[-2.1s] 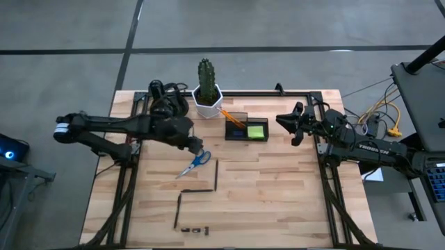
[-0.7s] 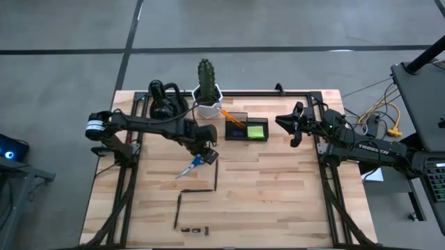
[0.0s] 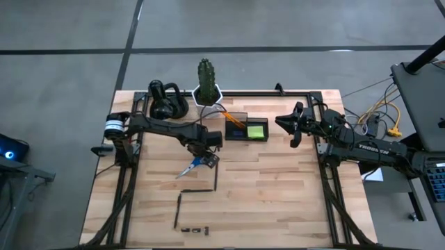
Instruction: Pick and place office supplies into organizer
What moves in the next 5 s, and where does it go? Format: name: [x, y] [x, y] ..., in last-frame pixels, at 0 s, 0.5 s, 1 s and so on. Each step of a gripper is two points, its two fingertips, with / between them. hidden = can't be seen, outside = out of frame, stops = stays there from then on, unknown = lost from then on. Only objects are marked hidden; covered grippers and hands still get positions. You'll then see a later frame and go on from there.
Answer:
blue-handled scissors: [195, 163] [195, 163] [195, 163] [196, 164] [197, 165] [197, 165] [196, 165] [196, 164] [205, 157] [219, 146] [233, 135]
robot's left gripper: [203, 155]/[210, 160] [203, 150]/[210, 156] [203, 150]/[210, 156] [203, 154]/[210, 159] [205, 155]/[212, 160] [205, 156]/[210, 160] [205, 156]/[208, 159] [206, 157]/[207, 158] [207, 158]/[209, 159] [218, 145]/[220, 146] [235, 127]/[236, 129]

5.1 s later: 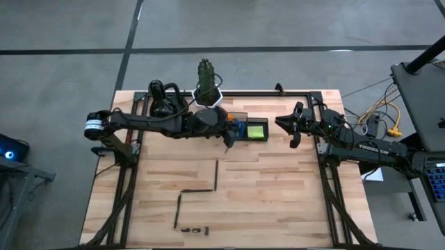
blue-handled scissors: [236, 133] [236, 118] [235, 112] [234, 107] [234, 109] [235, 110] [235, 114] [234, 117] [239, 118] [244, 118] [244, 118]
robot's left gripper: [237, 122]/[238, 124] [235, 108]/[237, 109] [231, 96]/[233, 97] [231, 95]/[233, 96] [232, 96]/[235, 98] [233, 99]/[235, 100] [233, 104]/[236, 106] [232, 108]/[235, 109] [232, 108]/[236, 111] [241, 115]/[244, 118] [247, 132]/[247, 136]

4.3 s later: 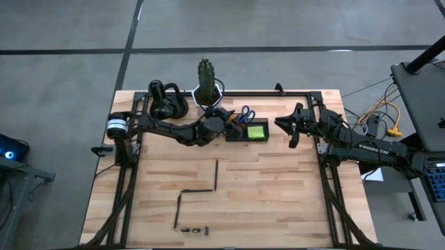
robot's left gripper: [234, 109]/[238, 112] [247, 126]/[248, 131] [238, 150]/[238, 153] [218, 179]/[218, 183] [203, 187]/[204, 192] [199, 190]/[200, 195] [199, 191]/[200, 196] [200, 191]/[201, 196] [202, 193]/[202, 194] [202, 192]/[202, 193] [213, 169]/[214, 169]

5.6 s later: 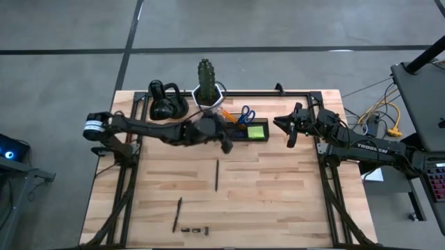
robot's left gripper: [234, 124]/[234, 124] [238, 110]/[238, 111] [235, 107]/[236, 107] [234, 111]/[235, 111] [235, 112]/[236, 113] [235, 112]/[237, 114] [240, 113]/[243, 117] [239, 134]/[241, 139] [228, 151]/[231, 152] [217, 165]/[218, 165] [228, 168]/[229, 168]

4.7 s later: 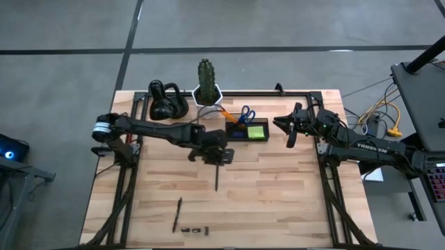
robot's left gripper: [223, 164]/[224, 164] [228, 169]/[228, 170] [231, 167]/[236, 169] [221, 171]/[228, 171] [217, 169]/[223, 170] [216, 170]/[223, 170] [218, 170]/[225, 170] [217, 170]/[223, 171] [219, 171]/[219, 171] [220, 171]/[220, 171] [228, 167]/[228, 167]

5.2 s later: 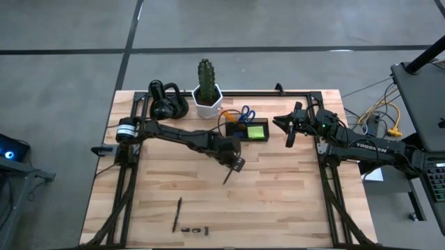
black pen: [231, 170] [246, 157] [244, 132] [240, 116] [237, 113] [238, 116] [239, 120] stops
robot's left gripper: [237, 163]/[237, 163] [250, 148]/[250, 148] [246, 119]/[246, 119] [240, 103]/[241, 104] [238, 104]/[238, 104] [235, 107]/[235, 107] [233, 108]/[235, 109] [235, 106]/[237, 108] [245, 111]/[247, 114] [236, 132]/[237, 134] [202, 167]/[204, 168]

